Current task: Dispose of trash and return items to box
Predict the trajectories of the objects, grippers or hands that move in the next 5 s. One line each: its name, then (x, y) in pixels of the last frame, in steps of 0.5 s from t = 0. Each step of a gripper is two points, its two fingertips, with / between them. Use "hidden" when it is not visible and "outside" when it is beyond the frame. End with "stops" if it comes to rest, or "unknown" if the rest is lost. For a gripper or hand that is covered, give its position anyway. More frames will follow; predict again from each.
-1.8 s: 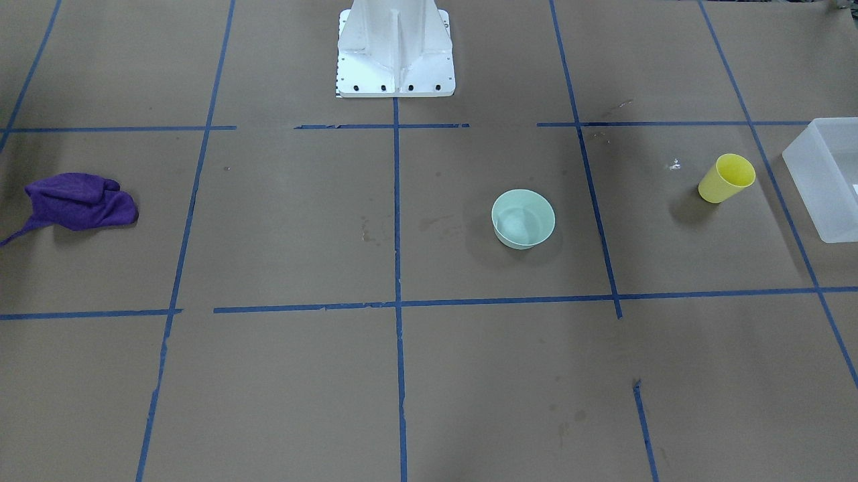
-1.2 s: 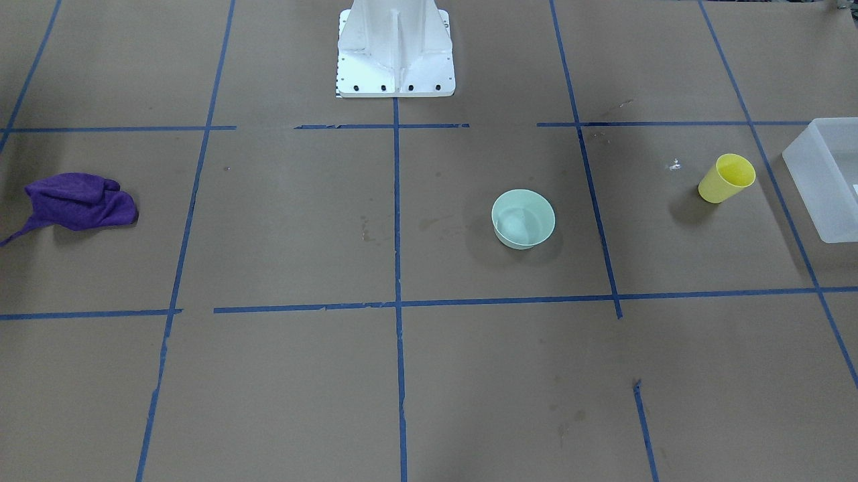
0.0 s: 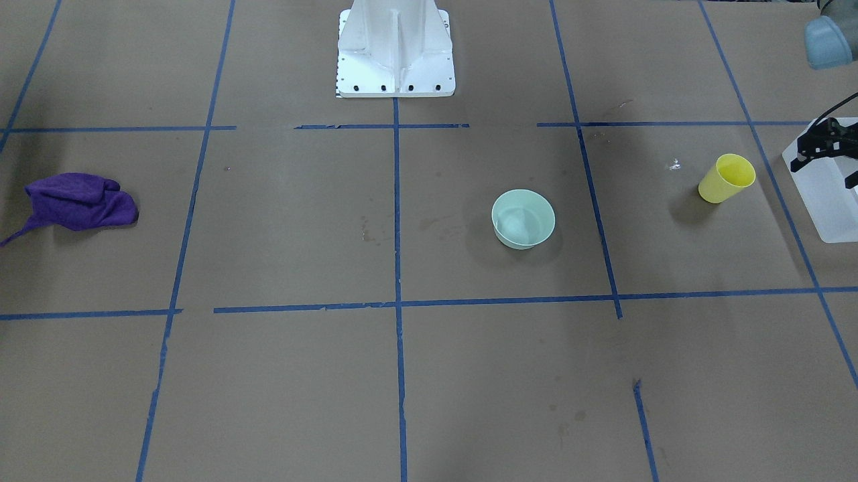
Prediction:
yellow cup: (727, 178) (727, 178) (727, 178) (727, 178) hidden hidden hidden hidden hidden (853, 190) (850, 195)
robot's left gripper: (841, 184)/(791, 168) (804, 188)/(759, 171) (776, 190)/(736, 172) (755, 189)/(724, 174) (753, 192)/(751, 191) outside/(857, 188) outside outside outside outside outside

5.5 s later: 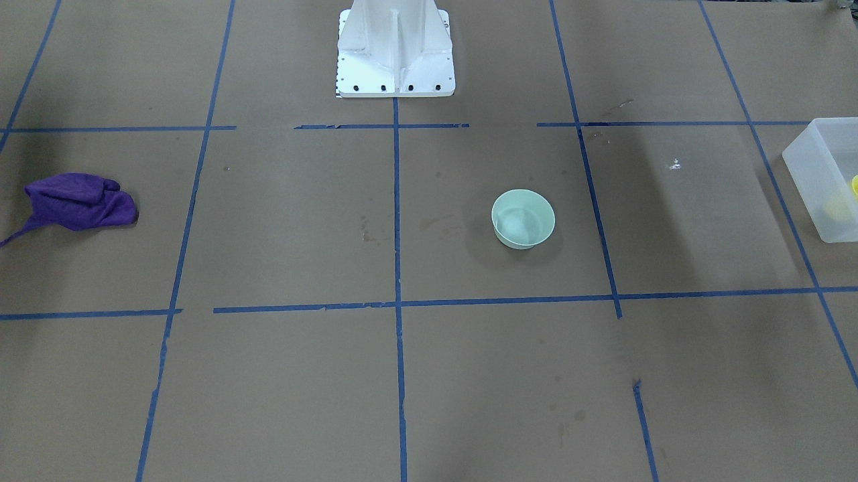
mint green bowl: (523, 218) (523, 218) (523, 218) (523, 218) (523, 218) (523, 218) (523, 218) (581, 226) (641, 235) (685, 241) hidden
purple cloth: (78, 202) (78, 202) (73, 204) (64, 207) (58, 210) hidden hidden hidden hidden hidden hidden
robot's left gripper: outside outside (802, 207)/(768, 202) (679, 208)/(647, 207) (603, 200)/(573, 200) (572, 212)/(543, 212) (557, 216)/(540, 215) (557, 218)/(556, 217) (623, 234)/(621, 234) (767, 239)/(765, 239) outside
robot's right gripper: outside (25, 197)/outside (62, 196)/(15, 205) (53, 201)/(45, 202) (7, 196)/(6, 196) outside outside outside outside outside outside

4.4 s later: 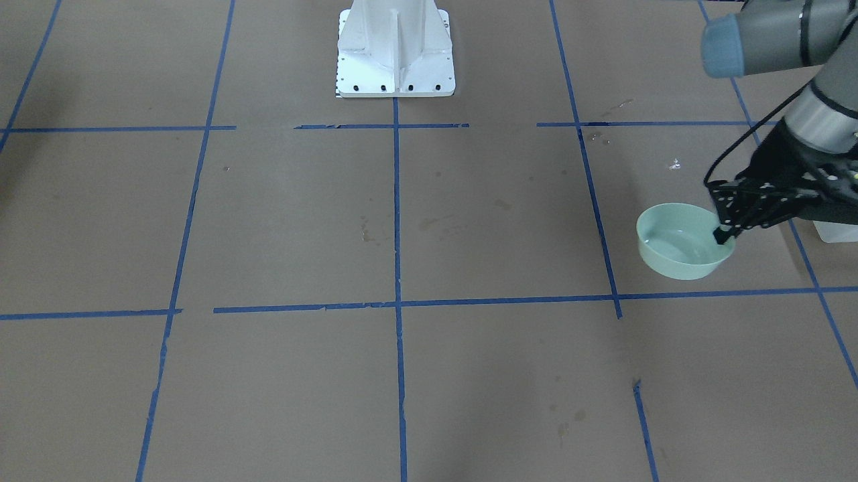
robot's left gripper: (723, 241)/(722, 241) outside outside outside outside outside outside outside outside outside/(851, 170) outside/(826, 160)

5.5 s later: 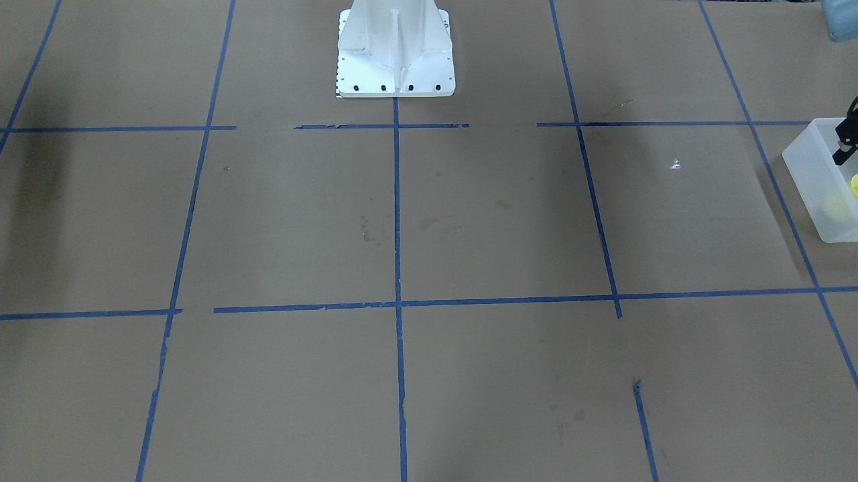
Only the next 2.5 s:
robot's left gripper: outside/(843, 162) outside/(854, 144) outside/(849, 139) outside stops

